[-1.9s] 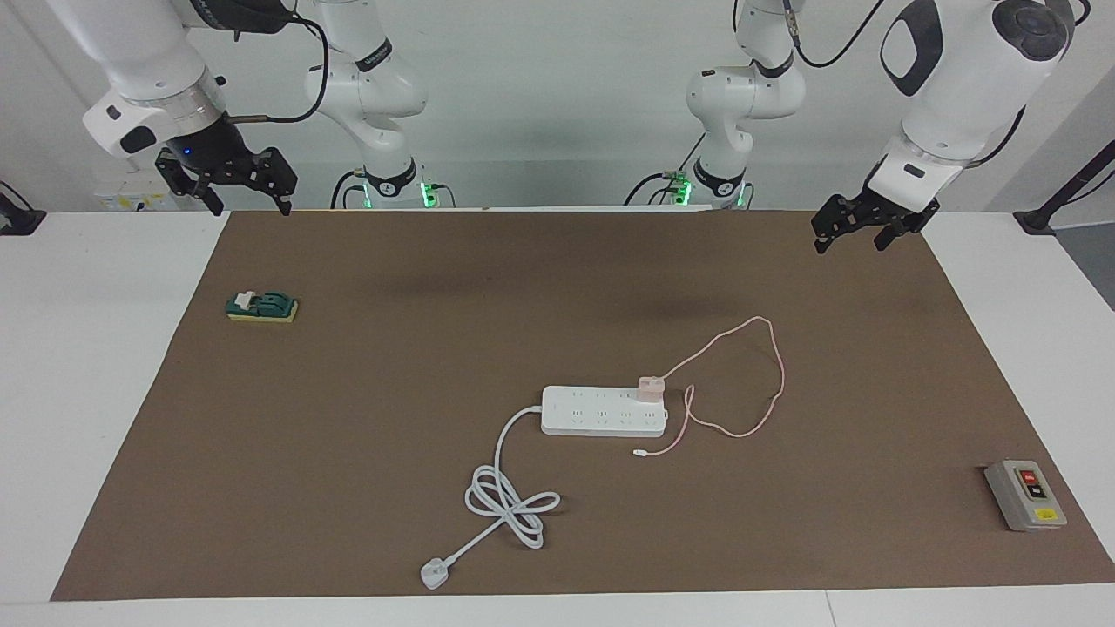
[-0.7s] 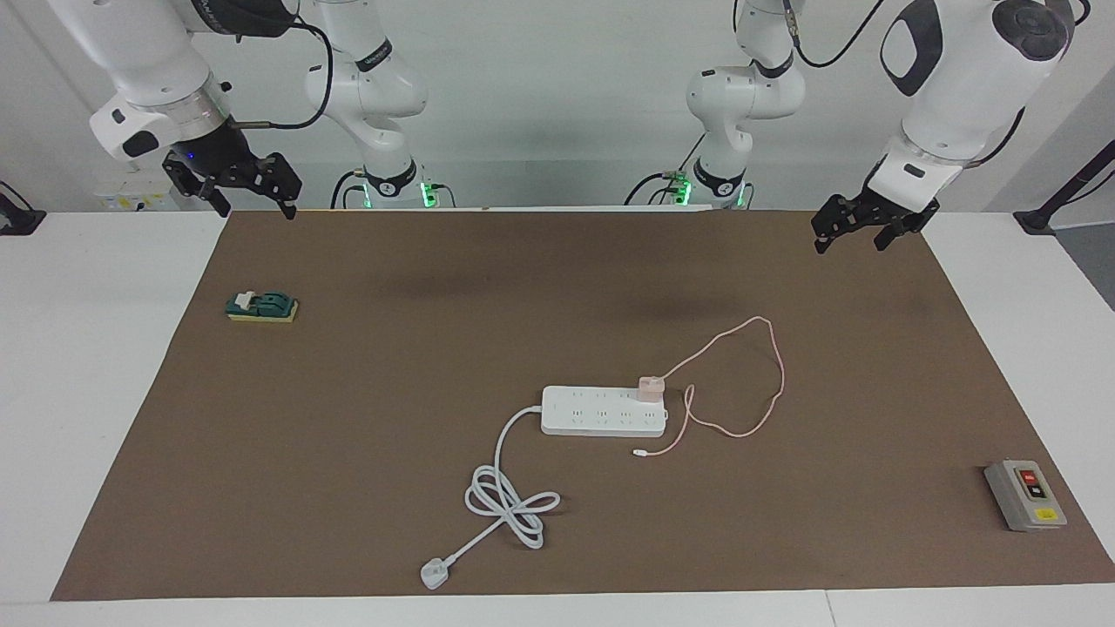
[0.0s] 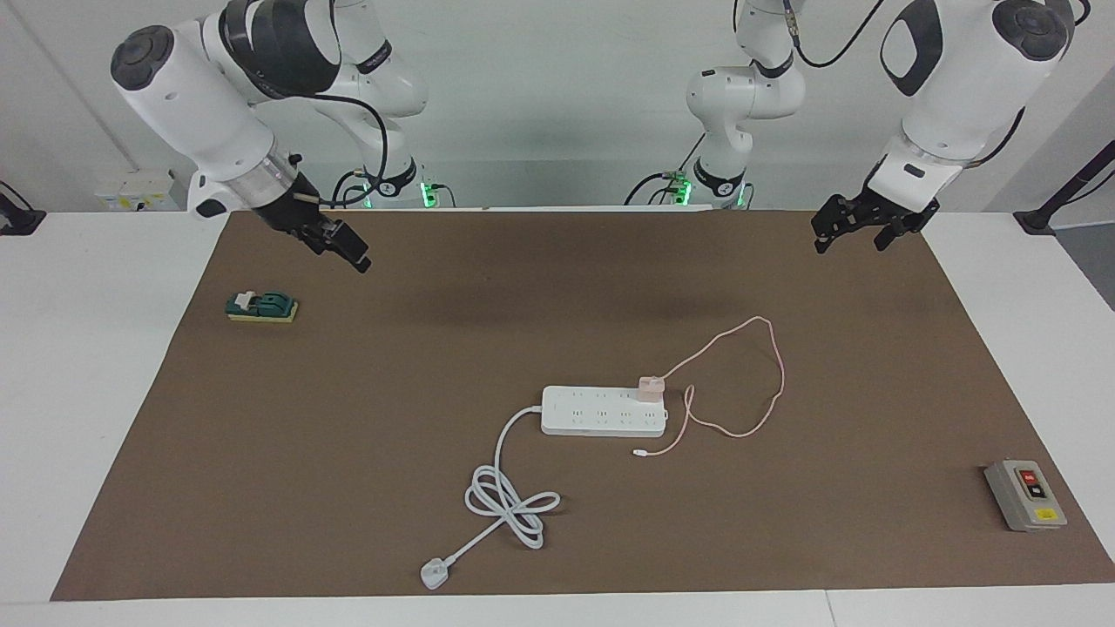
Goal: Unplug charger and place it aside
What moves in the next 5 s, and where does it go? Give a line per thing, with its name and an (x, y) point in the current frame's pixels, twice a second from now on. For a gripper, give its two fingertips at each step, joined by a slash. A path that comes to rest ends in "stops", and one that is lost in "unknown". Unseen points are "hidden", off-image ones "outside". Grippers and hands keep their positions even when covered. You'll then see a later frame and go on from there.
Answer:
robot's left gripper: (823, 248)/(878, 245) (823, 248)/(878, 245) (823, 248)/(878, 244) (822, 246)/(872, 234) (832, 258)/(859, 224) (799, 291)/(803, 248) (728, 352)/(722, 305) (686, 378)/(680, 331) (672, 409)/(666, 361) (676, 418)/(670, 372) (659, 418)/(656, 372)
robot's right gripper: (326, 251)/(365, 268) (403, 288)/(424, 321) (456, 319)/(459, 365) (517, 351)/(514, 401) (541, 354)/(542, 402) (550, 373)/(553, 420) (563, 384)/(566, 431) (571, 381)/(577, 426) stops

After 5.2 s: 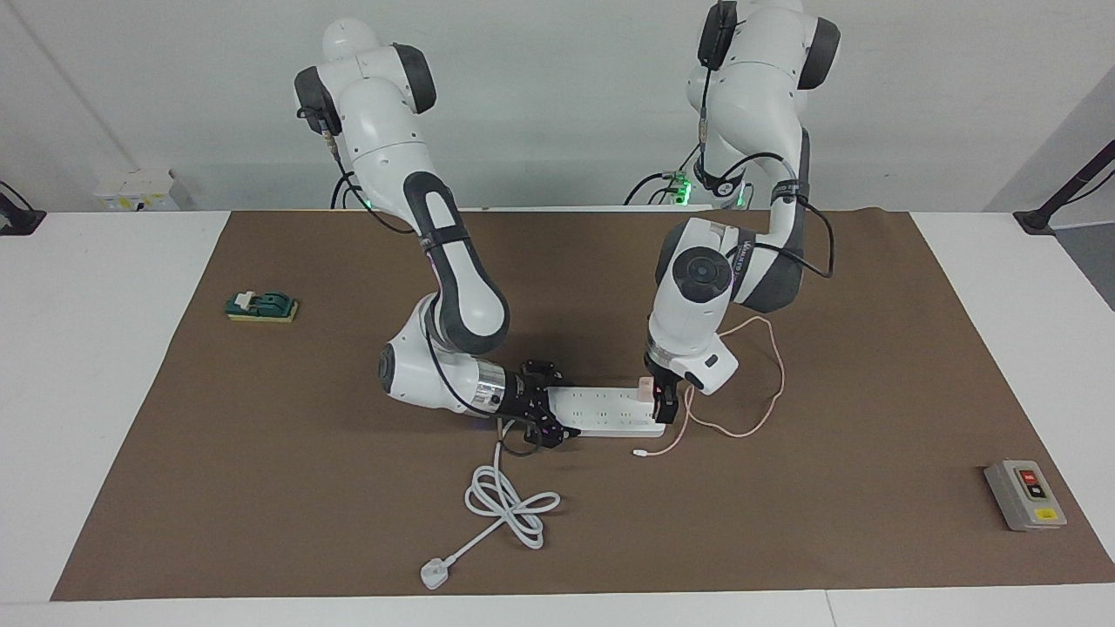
pink charger with cable: (652, 388) (652, 388) (652, 388) (652, 388) (652, 388) (652, 388) (652, 388) (652, 388) (663, 373) (688, 347) (714, 342)
robot's left gripper: (660, 417)/(656, 371) (655, 416)/(652, 371) (653, 413)/(651, 368) (655, 403)/(653, 361) (648, 405)/(648, 364) (647, 400)/(647, 382) (647, 400)/(647, 385) (647, 399)/(647, 384) (661, 378)/(662, 362) (678, 350)/(686, 336) (704, 342)/(716, 331)

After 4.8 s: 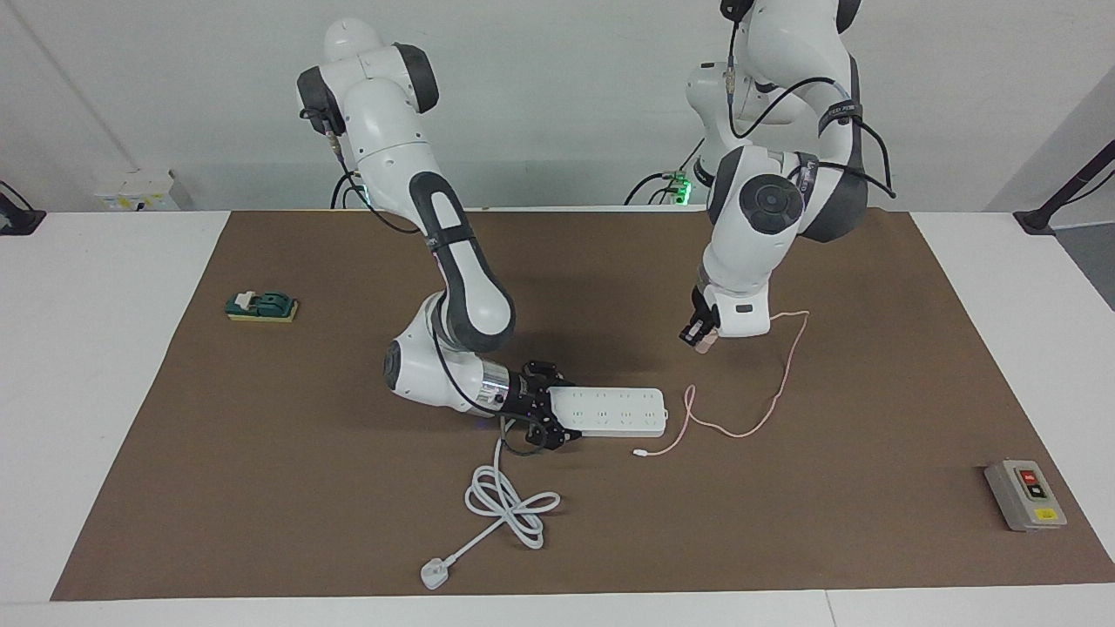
pink charger with cable: (702, 341) (732, 343) (760, 342) (771, 336) (784, 334) (784, 338) (789, 342) stops
robot's left gripper: (694, 344)/(704, 331) (720, 342)/(734, 334) (749, 341)/(764, 337) (764, 330)/(778, 330) (777, 329)/(790, 334) (778, 333)/(790, 338) (777, 335)/(803, 346) (795, 332)/(834, 344) (840, 313)/(885, 319) (856, 283)/(903, 279) (854, 275)/(903, 265)
robot's right gripper: (572, 390)/(577, 434) (573, 386)/(578, 431) (564, 372)/(567, 418) (511, 354)/(515, 400) (461, 321)/(476, 359) (375, 298)/(413, 315) (285, 259)/(344, 254) (244, 220)/(307, 213) (231, 208)/(297, 205) stops

